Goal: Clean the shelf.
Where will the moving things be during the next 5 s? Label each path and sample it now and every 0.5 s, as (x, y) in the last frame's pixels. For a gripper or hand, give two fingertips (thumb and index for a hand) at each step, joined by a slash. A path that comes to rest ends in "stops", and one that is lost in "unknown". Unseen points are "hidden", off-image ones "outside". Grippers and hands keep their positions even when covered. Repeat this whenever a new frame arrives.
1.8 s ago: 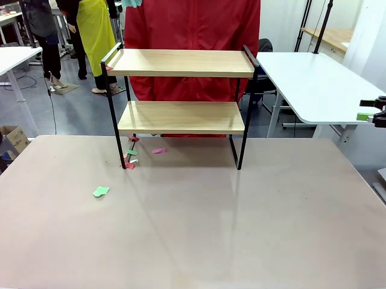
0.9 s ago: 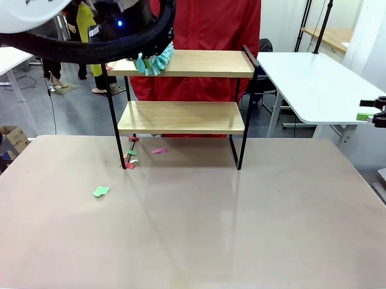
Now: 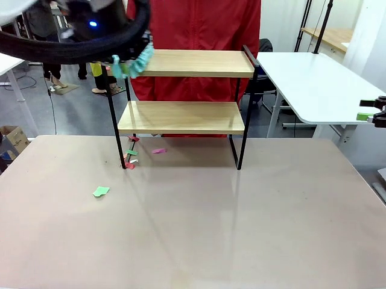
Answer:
turquoise microfiber duster: (131, 58) (94, 40) (64, 25) (58, 22) (57, 21) hidden hidden hidden hidden (84, 32) (92, 106)
robot's left gripper: (129, 71)/(122, 72) (71, 67)/(63, 67) (41, 28)/(30, 26) (38, 23)/(27, 22) (39, 25)/(28, 24) outside outside outside outside outside outside

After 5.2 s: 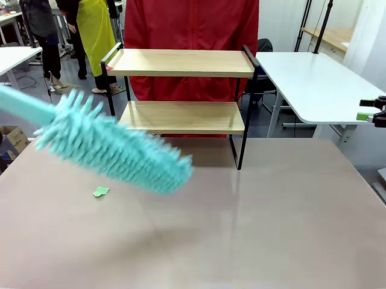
turquoise microfiber duster: (95, 136) (45, 180) (42, 183) (42, 183) (51, 180) (72, 172) (129, 149) (144, 120) (148, 121) (156, 139) (151, 139)
robot's left gripper: outside outside outside outside outside outside (24, 153)/(27, 148) (36, 112)/(37, 108) (51, 130)/(53, 126) (64, 141)/(66, 137) (59, 140)/(61, 136)
robot's right gripper: (360, 105)/(358, 116) (360, 105)/(358, 116) (360, 105)/(358, 116) (360, 105)/(358, 116) (360, 104)/(357, 115) (340, 69)/(342, 81) (306, 63)/(314, 70) (286, 73)/(296, 75) (289, 72)/(300, 75) (283, 66)/(292, 71) (250, 75)/(257, 81)

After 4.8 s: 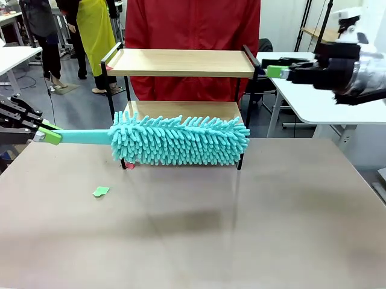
turquoise microfiber duster: (151, 139) (151, 139) (151, 139) (150, 139) (150, 140) (150, 140) (151, 139) (150, 141) (150, 142) (150, 142) (152, 127)
robot's left gripper: (59, 140)/(61, 136) (60, 140)/(61, 136) (59, 140)/(61, 136) (59, 140)/(60, 136) (58, 140)/(60, 136) (58, 140)/(60, 136) (59, 140)/(61, 136) (55, 143)/(60, 133) (43, 122)/(52, 105) outside outside
robot's right gripper: (261, 66)/(267, 71) (242, 92)/(256, 97) (229, 114)/(244, 126) (220, 133)/(230, 148) (208, 140)/(216, 155) (207, 138)/(213, 149) (209, 139)/(211, 143) stops

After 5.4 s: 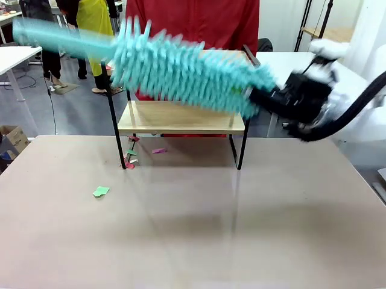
turquoise microfiber duster: (162, 65) (293, 1) (344, 7) (360, 27) (352, 57) (344, 87) (343, 93) (343, 93) (343, 92) (342, 91) (338, 90)
human hand: outside outside outside outside outside outside (264, 127)/(256, 137) (307, 82)/(295, 96) (315, 71)/(304, 84) (313, 71)/(303, 83) (309, 69)/(301, 81)
robot's right gripper: (229, 81)/(231, 84) outside outside (385, 45)/(381, 45) (357, 97)/(352, 97) (358, 100)/(354, 100) (358, 100)/(353, 100) (358, 100)/(353, 100) (357, 100)/(353, 100) (364, 100)/(349, 101) (373, 92)/(350, 91)

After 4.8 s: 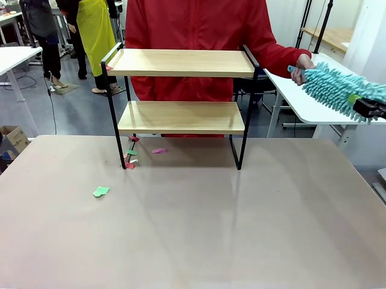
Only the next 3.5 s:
turquoise microfiber duster: (341, 90) (332, 89) (323, 90) (323, 96) (291, 107) (239, 116) hidden hidden
human hand: (311, 70)/(302, 82) (304, 69)/(295, 81) (296, 70)/(288, 82) (296, 76)/(288, 87) (274, 89)/(268, 99) (237, 101)/(234, 110) outside outside
robot's right gripper: (370, 99)/(347, 99) outside/(381, 56) outside stops

